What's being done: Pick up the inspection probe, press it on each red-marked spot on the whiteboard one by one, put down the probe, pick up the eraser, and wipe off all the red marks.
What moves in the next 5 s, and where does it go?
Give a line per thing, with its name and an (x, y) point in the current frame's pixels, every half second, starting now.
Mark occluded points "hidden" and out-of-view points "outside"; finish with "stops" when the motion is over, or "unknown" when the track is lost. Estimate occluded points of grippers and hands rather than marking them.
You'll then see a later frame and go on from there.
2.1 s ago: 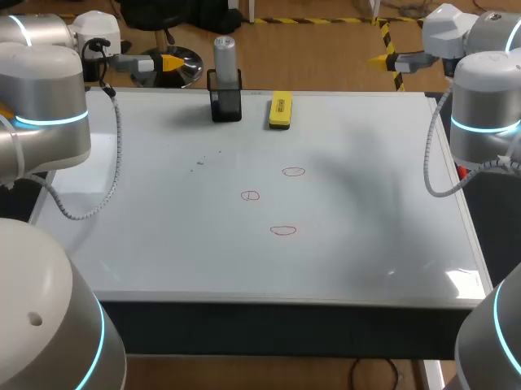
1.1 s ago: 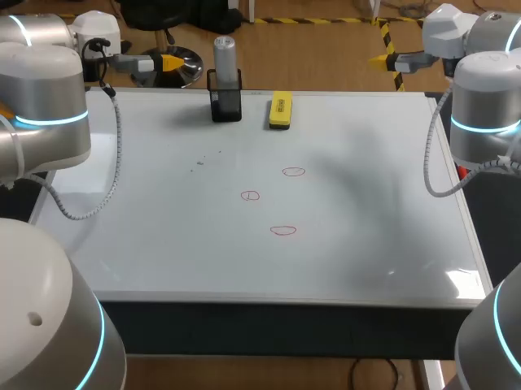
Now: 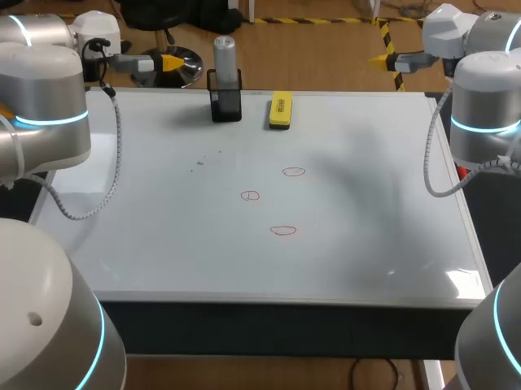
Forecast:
silver cylindrical inspection probe: (226, 76) (226, 76) (226, 76) (226, 76) (226, 76) (226, 76) (226, 76) (226, 77) (226, 78) (226, 76) (228, 54)
robot's left gripper: (153, 52) (162, 46) (181, 47) (211, 49) (232, 50) (237, 57) (243, 61) (238, 62) (236, 62) (237, 57) (238, 36)

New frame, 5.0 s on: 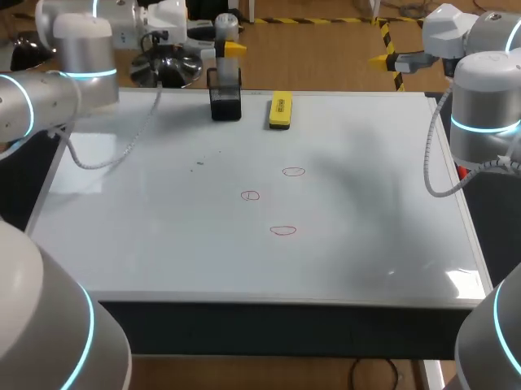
silver cylindrical inspection probe: (228, 54) (219, 40) (194, 30) (156, 46) (137, 72) (132, 88) stops
robot's left gripper: (238, 36) (231, 17) (204, 6) (162, 25) (144, 53) (141, 69) stops
robot's right gripper: (395, 44) (395, 44) (395, 44) (395, 44) (395, 44) (395, 44) (395, 44) (385, 47) (339, 48) (314, 58) (307, 68)

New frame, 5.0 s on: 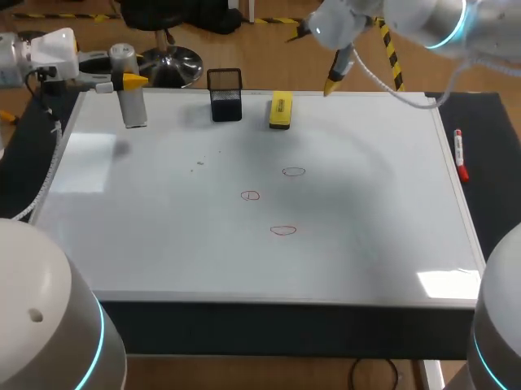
robot's right gripper: (307, 68) (304, 80) (301, 86) (296, 91) (287, 96) (289, 98) (292, 105) (292, 105) (284, 101) stops

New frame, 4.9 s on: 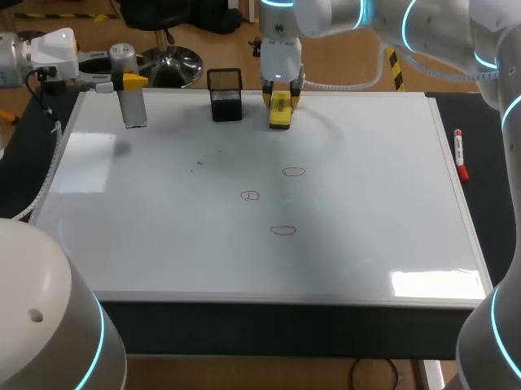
silver cylindrical inspection probe: (129, 85) (129, 85) (129, 85) (129, 85) (129, 85) (129, 85) (129, 85) (129, 85) (129, 85) (129, 85) (164, 96)
yellow whiteboard eraser: (281, 110) (279, 107) (287, 99) (309, 89) (336, 82) (363, 93) (380, 111) (384, 115) stops
robot's left gripper: (139, 67) (139, 67) (139, 67) (139, 67) (138, 67) (139, 67) (139, 67) (139, 67) (139, 67) (139, 67) (172, 78)
robot's right gripper: (282, 103) (282, 103) (289, 94) (316, 79) (343, 75) (372, 89) (392, 110) stops

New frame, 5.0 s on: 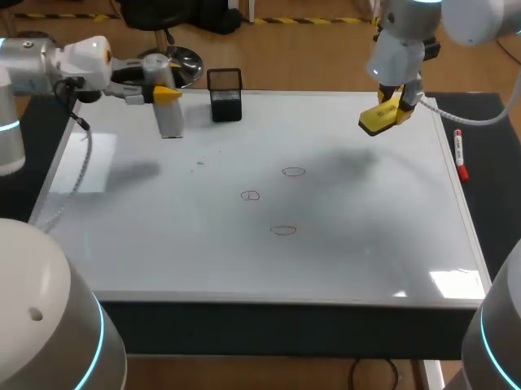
silver cylindrical inspection probe: (164, 96) (195, 120) (221, 142) (236, 152) (243, 158) (247, 159) (247, 159) (247, 152) (221, 126) (182, 98) (160, 90)
robot's left gripper: (172, 78) (205, 101) (235, 125) (252, 139) (257, 143) (260, 145) (260, 145) (260, 138) (235, 107) (193, 80) (170, 74)

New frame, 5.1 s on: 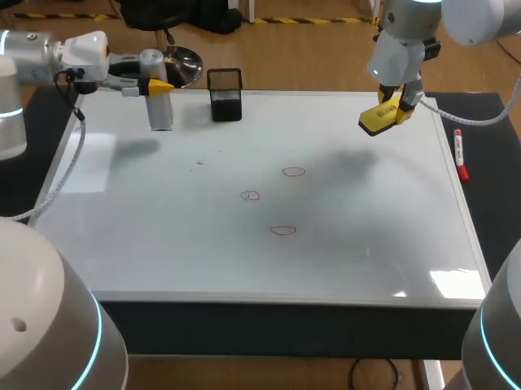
yellow whiteboard eraser: (384, 115) (384, 115) (370, 119) (334, 133) (292, 153) (257, 174) (241, 184) (238, 193) (235, 202) (237, 206) (239, 207)
robot's right gripper: (393, 112) (393, 112) (380, 114) (344, 125) (300, 147) (262, 166) (247, 177) (241, 186) (239, 191) (242, 198) (252, 201)

